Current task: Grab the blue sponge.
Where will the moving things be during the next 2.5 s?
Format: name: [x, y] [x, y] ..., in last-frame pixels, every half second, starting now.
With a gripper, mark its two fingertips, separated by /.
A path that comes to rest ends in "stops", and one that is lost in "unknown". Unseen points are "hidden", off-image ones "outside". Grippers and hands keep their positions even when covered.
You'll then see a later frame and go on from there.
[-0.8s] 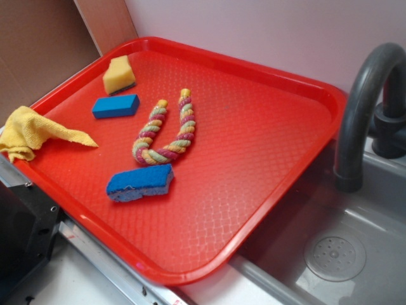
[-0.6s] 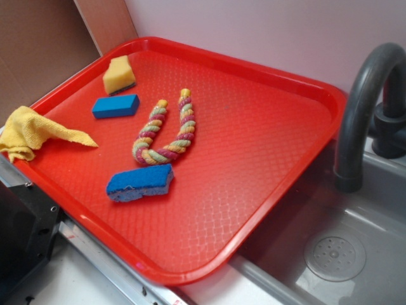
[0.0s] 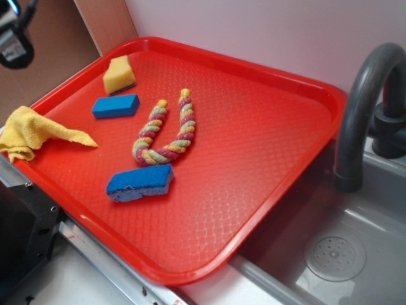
robot's right gripper: [11, 18]/[25, 48] [66, 56]/[59, 90] [110, 115]/[109, 149] [132, 164]/[131, 200] [135, 181]/[135, 218] [140, 187]/[142, 218]

